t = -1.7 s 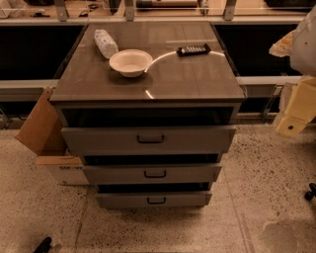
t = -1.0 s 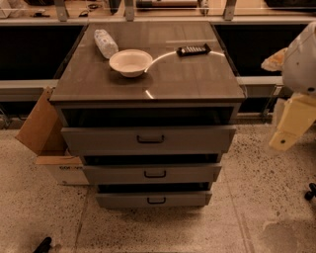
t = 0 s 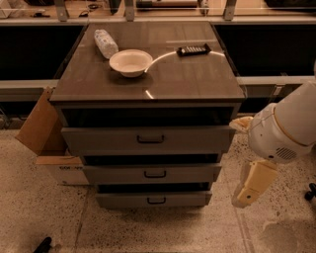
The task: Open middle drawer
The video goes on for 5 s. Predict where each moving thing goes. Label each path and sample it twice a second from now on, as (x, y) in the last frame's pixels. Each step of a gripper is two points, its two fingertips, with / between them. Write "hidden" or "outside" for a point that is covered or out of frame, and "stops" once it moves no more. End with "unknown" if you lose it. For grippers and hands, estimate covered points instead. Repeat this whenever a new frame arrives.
robot gripper: (231, 124)/(238, 205) (217, 142)/(227, 216) (209, 152)/(219, 222) (202, 158)/(212, 225) (194, 164)/(206, 226) (188, 168)/(201, 225) (186, 169)/(199, 223) (185, 169)/(197, 219) (184, 166)/(196, 214) (183, 163)/(194, 209) (182, 161)/(192, 205)

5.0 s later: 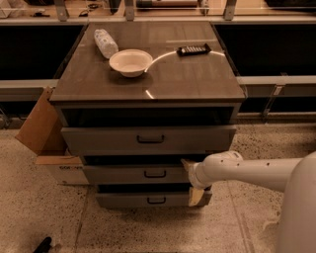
gray drawer with black handle: (152, 170) (152, 170) (152, 175) (152, 182) (153, 183) (153, 182) (153, 182) (153, 182) (153, 182) (153, 184) (153, 186)
robot gripper: (182, 161)/(192, 205) (179, 162)/(187, 200) (182, 171)/(187, 199) (186, 184)/(188, 199) (188, 187)/(189, 199) (188, 185)/(189, 198) (187, 177)/(192, 205) (186, 173)/(195, 215) (184, 180)/(195, 219) (185, 186)/(192, 212) (187, 191)/(190, 205)

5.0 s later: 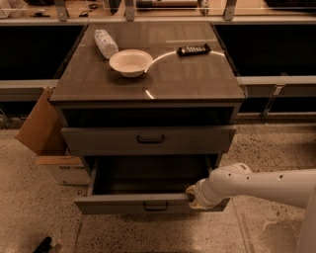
robot gripper: (187, 191)/(190, 205) (188, 194)/(191, 207) (189, 197)/(192, 209) (189, 197)/(192, 209) (190, 197)/(192, 209) (190, 194)/(197, 218) (192, 180)/(206, 221) (198, 163)/(218, 216) (208, 146)/(234, 202) (207, 144)/(235, 200) (210, 138)/(242, 196)

